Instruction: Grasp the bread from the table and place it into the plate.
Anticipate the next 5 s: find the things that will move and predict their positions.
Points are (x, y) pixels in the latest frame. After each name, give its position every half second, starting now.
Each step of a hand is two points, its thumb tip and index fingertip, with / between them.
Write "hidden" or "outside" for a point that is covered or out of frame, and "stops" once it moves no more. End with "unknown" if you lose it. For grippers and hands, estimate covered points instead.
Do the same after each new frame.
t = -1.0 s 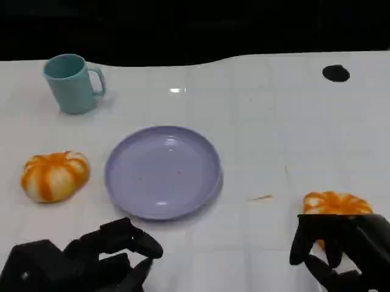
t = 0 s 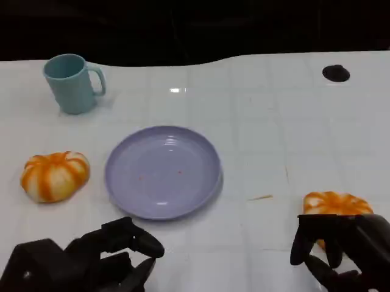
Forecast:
orange striped bread bun: (338, 221) (338, 221) (338, 221) (338, 221) (337, 221) (336, 219) (329, 209) (323, 199) (311, 186) (271, 174) (225, 165)
left robot hand: (153, 259)/(162, 254) (153, 259)/(161, 254) (154, 259)/(162, 254) (155, 260)/(163, 254) (157, 260)/(164, 255) (158, 260)/(165, 255) (159, 260)/(166, 254) (159, 259)/(167, 254) (160, 257)/(168, 252) (160, 257)/(169, 252) (163, 260)/(172, 254)
right robot hand: (306, 257)/(294, 262) (307, 251)/(292, 248) (317, 251)/(294, 220) (321, 251)/(299, 211) (326, 251)/(305, 202) (327, 248)/(308, 195) (317, 236)/(302, 192) (307, 223)/(296, 190) (294, 210)/(286, 182) (255, 201)/(246, 172) (210, 190)/(202, 163)

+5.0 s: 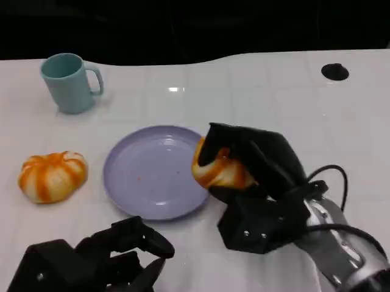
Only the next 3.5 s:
orange striped bread bun: (225, 165) (202, 171) (178, 177) (173, 178) stops
right robot hand: (210, 190)/(202, 163) (190, 186)/(178, 151) (170, 183)/(154, 138) (172, 184)/(152, 133) (188, 201)/(165, 140) (223, 216)/(200, 171) (262, 230)/(241, 207) (303, 247)/(284, 249)

